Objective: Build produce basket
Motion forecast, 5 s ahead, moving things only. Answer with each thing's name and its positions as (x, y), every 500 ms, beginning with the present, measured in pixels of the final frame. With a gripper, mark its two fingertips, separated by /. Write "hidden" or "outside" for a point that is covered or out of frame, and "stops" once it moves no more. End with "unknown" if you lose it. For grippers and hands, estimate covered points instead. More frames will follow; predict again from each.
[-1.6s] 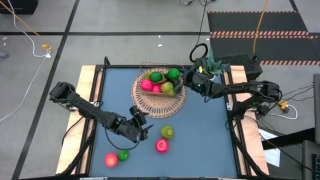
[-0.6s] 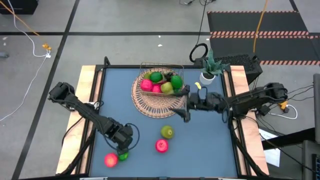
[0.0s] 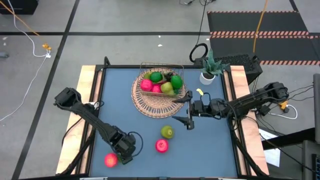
small green lime: (123, 156) hidden hidden hidden (146, 75) stops
green pear: (167, 132) (167, 132) (167, 132) (167, 132) (167, 132) (167, 132) (167, 132) (167, 132) (167, 131) (166, 127) (168, 107)
robot's left gripper: (123, 150)/(127, 159) (127, 149)/(130, 155) (144, 105)/(148, 111) (146, 62)/(153, 68) (143, 67)/(152, 74) (150, 87)/(156, 97) (151, 108)/(156, 118) (145, 105)/(151, 113) (145, 105)/(151, 113) (145, 105)/(151, 113) (145, 102)/(151, 110)
robot's right gripper: (172, 115)/(172, 101) (172, 114)/(172, 100) (172, 114)/(172, 100) (172, 114)/(172, 100) (172, 115)/(172, 101) (169, 126)/(169, 113) (172, 137)/(173, 125) (166, 138)/(168, 127) (168, 132)/(169, 130) (168, 131)/(168, 130) (172, 111)/(172, 111)

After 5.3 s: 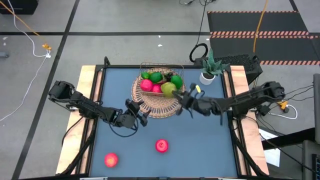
green pear: (169, 89) (166, 78) (151, 71) (148, 70) (147, 66) stops
robot's left gripper: (145, 102)/(152, 110) (146, 103)/(152, 112) (146, 102)/(152, 110) (145, 104)/(151, 112) (145, 104)/(151, 112) (146, 105)/(152, 113) (149, 108)/(154, 117) stops
robot's right gripper: (172, 92)/(172, 92) (169, 78)/(170, 78) (155, 69)/(155, 69) (150, 68)/(151, 66) (149, 83)/(151, 77) (164, 124)/(164, 115) (177, 159)/(172, 147) (166, 150)/(163, 137) (164, 147)/(162, 141) (160, 148)/(159, 143) (160, 147)/(160, 146)

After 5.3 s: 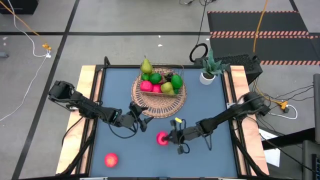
red apple: (162, 138) (161, 87) (157, 87) stops
red-yellow apple: (111, 160) (111, 160) (111, 160) (111, 160) (111, 160) (111, 160) (111, 161) (117, 151) (118, 150) (119, 150) (121, 148)
robot's left gripper: (149, 109)/(154, 117) (149, 109)/(155, 117) (151, 112)/(155, 121) (146, 114)/(149, 125) (128, 149)/(122, 162) (103, 164)/(105, 170) (103, 167)/(105, 171) (125, 160)/(125, 160) (122, 169)/(122, 170) (107, 162)/(107, 162) (116, 159)/(116, 160)
robot's right gripper: (161, 141)/(161, 141) (163, 89)/(163, 89) (159, 83)/(160, 79) (158, 114)/(156, 104) (138, 152)/(133, 138) (127, 169)/(119, 156) (124, 167)/(117, 154) (125, 159)/(119, 146) (124, 157)/(120, 144) (124, 157)/(120, 144) (124, 155)/(121, 141)

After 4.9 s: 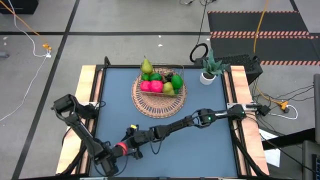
red-yellow apple: (121, 148) (123, 144) (129, 140) (148, 103) (167, 64) (162, 71) (161, 69) stops
robot's left gripper: (115, 160)/(115, 160) (126, 156)/(126, 156) (125, 157)/(125, 157) (127, 147)/(127, 147) (130, 129)/(132, 133) (134, 121)/(137, 126) (135, 115)/(139, 120) (143, 111)/(145, 113) (162, 114)/(162, 114) (164, 102)/(164, 102) (163, 101)/(163, 101)
robot's right gripper: (124, 156)/(120, 142) (126, 154)/(122, 140) (127, 148)/(125, 137) (141, 122)/(140, 112) (160, 69)/(164, 60) (156, 76)/(158, 67) (155, 73)/(160, 63) (162, 88)/(164, 75) (179, 124)/(178, 122) (188, 118)/(188, 118) (194, 114)/(194, 114)

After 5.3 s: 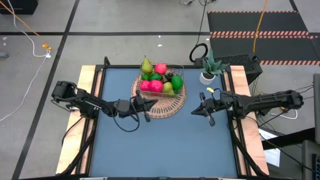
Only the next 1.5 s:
robot's left gripper: (158, 100)/(159, 101) (147, 94)/(148, 95) (141, 94)/(143, 98) (140, 92)/(143, 97)
robot's right gripper: (192, 113)/(192, 113) (190, 109)/(190, 109) (187, 112)/(187, 112) (186, 107)/(186, 107)

